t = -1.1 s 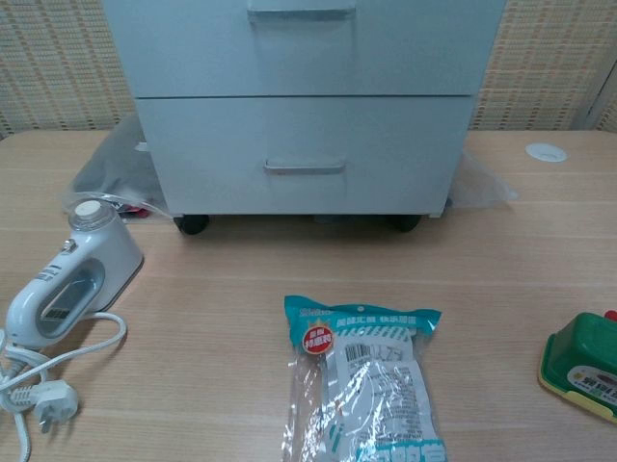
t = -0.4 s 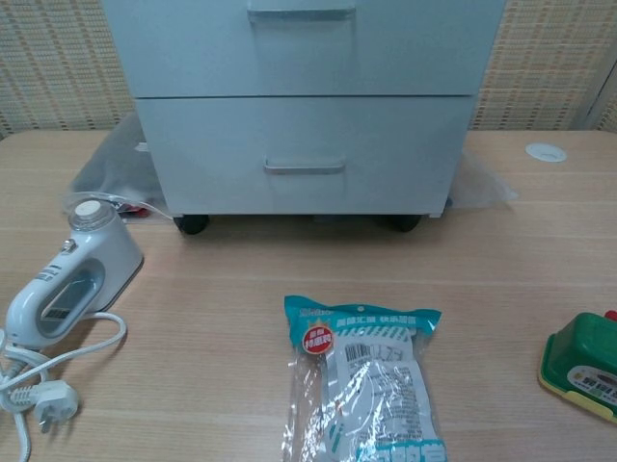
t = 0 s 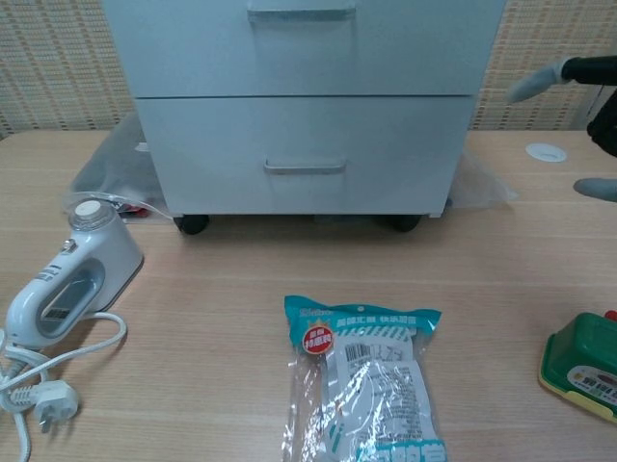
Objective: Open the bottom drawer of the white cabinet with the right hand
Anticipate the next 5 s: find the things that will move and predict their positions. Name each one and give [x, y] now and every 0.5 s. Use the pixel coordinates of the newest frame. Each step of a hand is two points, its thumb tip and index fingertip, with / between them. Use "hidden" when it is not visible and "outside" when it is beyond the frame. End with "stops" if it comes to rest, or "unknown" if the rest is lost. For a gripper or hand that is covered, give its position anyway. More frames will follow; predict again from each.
white cabinet drawer with handle: [305, 154] [305, 154] [305, 154] [305, 154] [304, 158] [303, 171] [303, 181] [303, 189] [303, 199] [303, 209] [303, 213]
right robot hand: [576, 186]/[509, 97] [437, 201]/[374, 124] [382, 213]/[325, 146] [369, 220]/[317, 158] [363, 234]/[312, 170] [366, 257]/[307, 190] [372, 277]/[302, 209] [379, 295]/[302, 223] [384, 319]/[300, 244] [394, 335]/[296, 253] [413, 333]/[295, 236]

